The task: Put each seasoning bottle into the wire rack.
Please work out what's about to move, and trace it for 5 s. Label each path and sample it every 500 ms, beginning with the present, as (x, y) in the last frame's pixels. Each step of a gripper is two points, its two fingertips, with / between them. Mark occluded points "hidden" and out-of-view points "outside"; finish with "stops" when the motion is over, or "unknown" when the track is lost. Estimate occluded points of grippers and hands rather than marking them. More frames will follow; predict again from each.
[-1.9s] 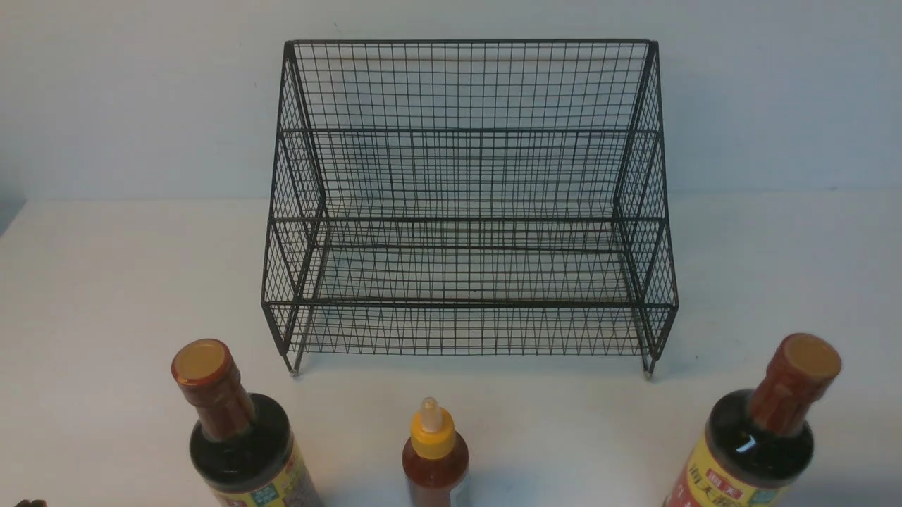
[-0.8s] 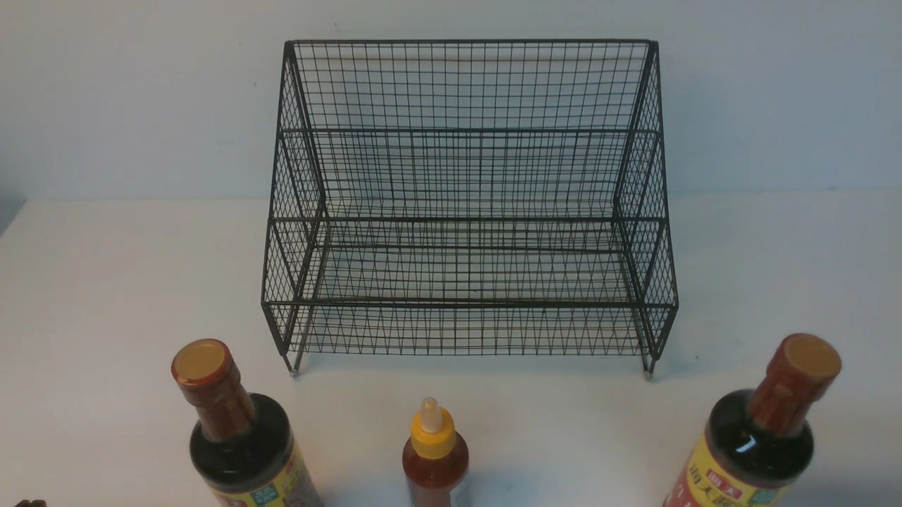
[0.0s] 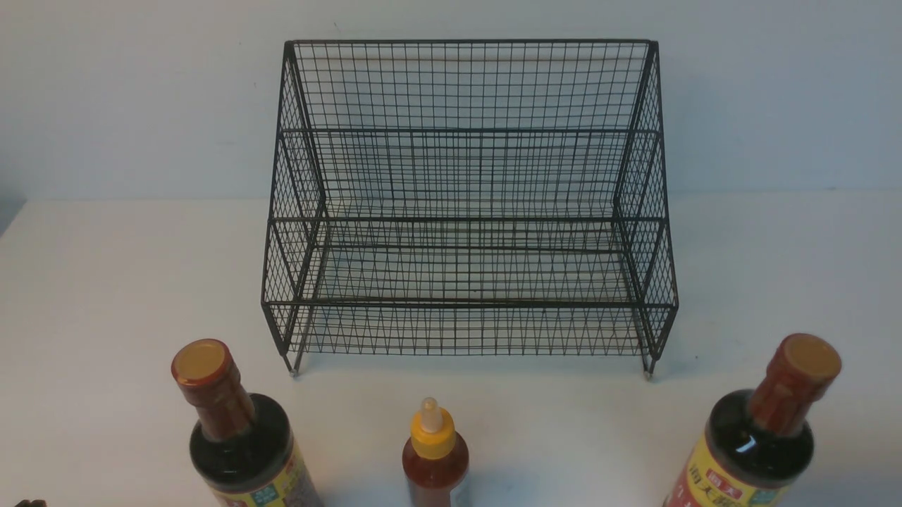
soy sauce bottle with red label: (747, 456) (747, 456) (747, 456) (747, 456) (743, 453) (745, 447) (754, 413) (764, 378) (743, 274) (702, 124) (682, 73)
right gripper: outside outside outside (817, 389)/(860, 363) (786, 367)/(867, 314) (742, 348)/(812, 290) (765, 315)/(830, 261) (788, 282)/(847, 233) (765, 168)/(817, 138) (712, 0)/(755, 0) outside

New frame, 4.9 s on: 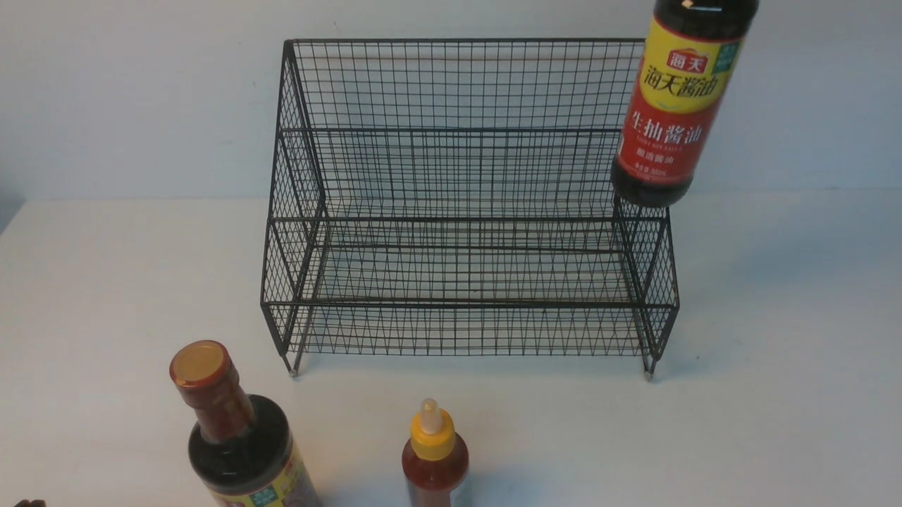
soy sauce bottle with red label: (686, 65) (662, 104) (638, 142) (623, 167) (614, 181) (603, 190) (595, 190) stops
right gripper: outside outside (613, 38)/(648, 18) (608, 43)/(653, 25) (601, 50)/(662, 36) (602, 35)/(674, 26) (610, 6)/(685, 1) outside outside outside outside

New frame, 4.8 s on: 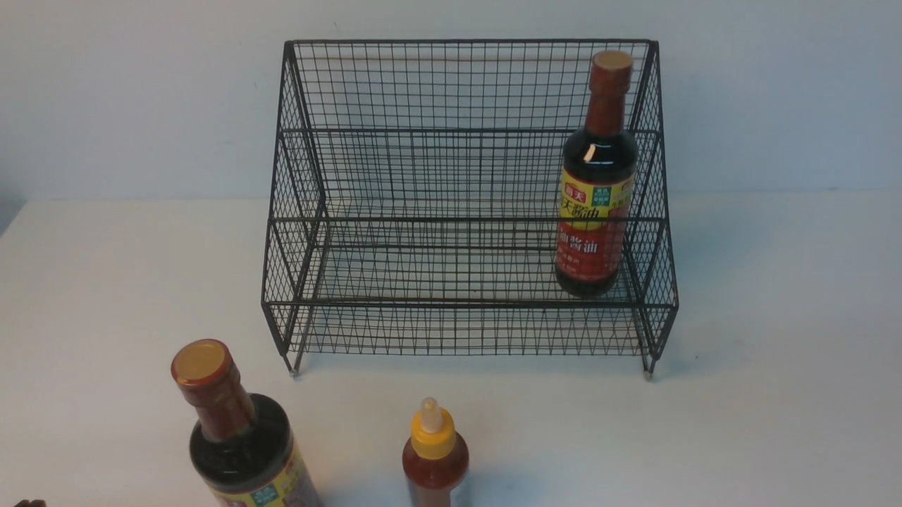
soy sauce bottle with brown label: (249, 462) (249, 462) (249, 462) (249, 462) (249, 462) (249, 462) (249, 462) (249, 462) (249, 462) (241, 469) (210, 263)
left gripper: (37, 501)/(23, 501) (37, 501)/(23, 501) (37, 501)/(23, 501) (48, 502)/(33, 499) (81, 485)/(59, 467) (65, 405)/(26, 377) (202, 370)/(138, 337) (234, 376)/(182, 348) (266, 382)/(225, 359) (247, 390)/(211, 365) (203, 125)/(162, 93)

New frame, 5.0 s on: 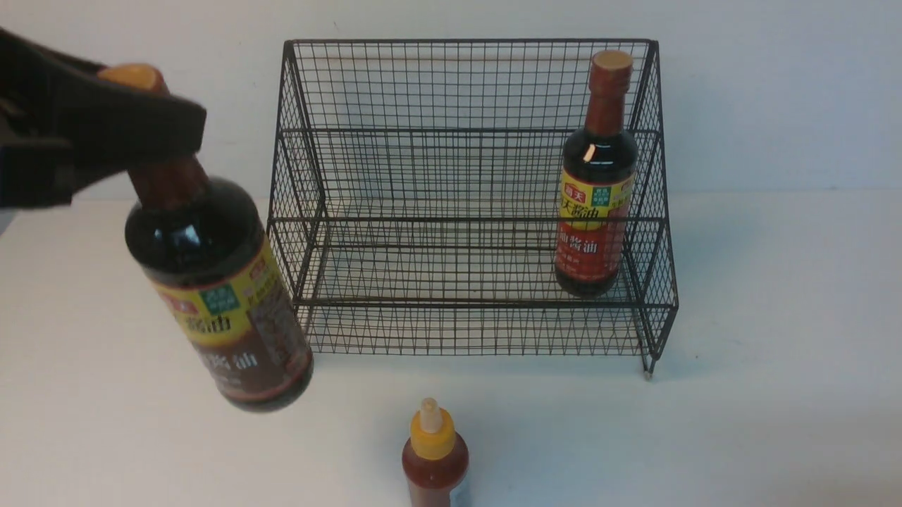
soy sauce bottle with brown label: (210, 263) (265, 128) (299, 56) (304, 91) (313, 143) (324, 174) (327, 182) (333, 185) (343, 189) stops
left gripper: (203, 125)/(162, 93) outside outside outside (334, 27)/(319, 20) (344, 65)/(329, 51) (343, 72)/(321, 52) (334, 41)/(307, 27) (327, 3)/(299, 0) outside (17, 172)/(0, 148)

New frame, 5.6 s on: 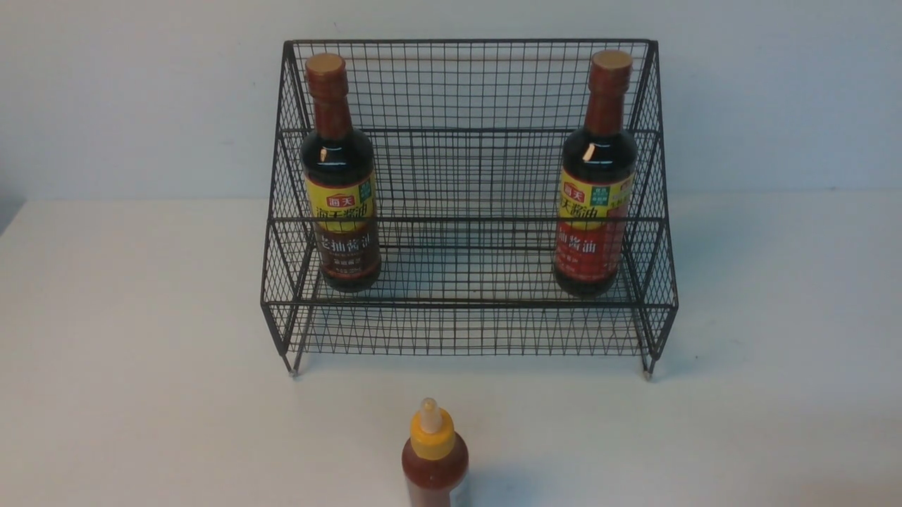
red sauce bottle with yellow cap: (437, 475) (437, 475) (437, 475) (437, 475) (435, 467) (422, 424) (411, 304) (423, 212) (442, 248) (467, 277) (469, 276)
left gripper: outside outside (431, 410)/(390, 359) (463, 426)/(415, 368) (467, 433)/(419, 378) (450, 395)/(408, 351) (441, 276)/(398, 232) (453, 186)/(415, 145) (471, 224)/(443, 185) (491, 245)/(470, 210) (498, 241)/(473, 203)

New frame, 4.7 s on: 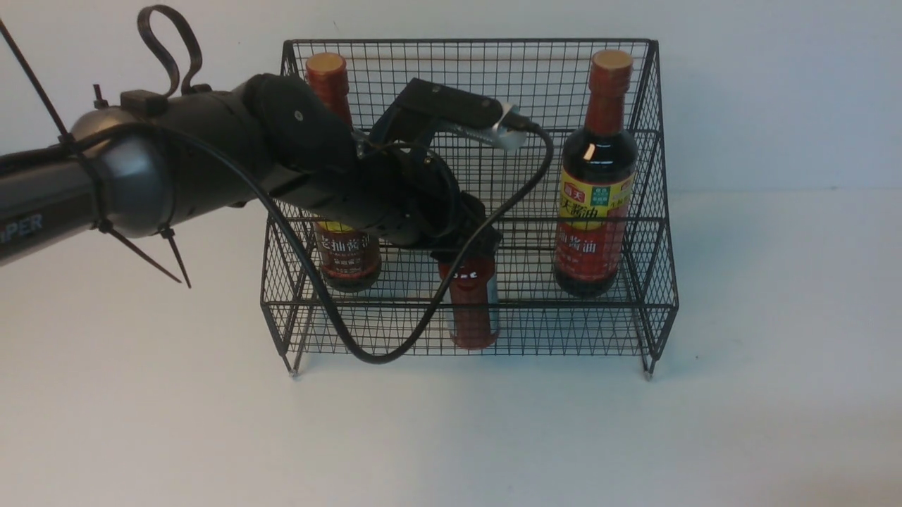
left gripper: (493, 245)/(472, 210) (502, 239)/(473, 198) (509, 192)/(476, 148) (327, 146)/(251, 192) outside (82, 470)/(59, 449) (83, 472)/(63, 452) (36, 486)/(18, 479) (35, 499)/(17, 497) stops

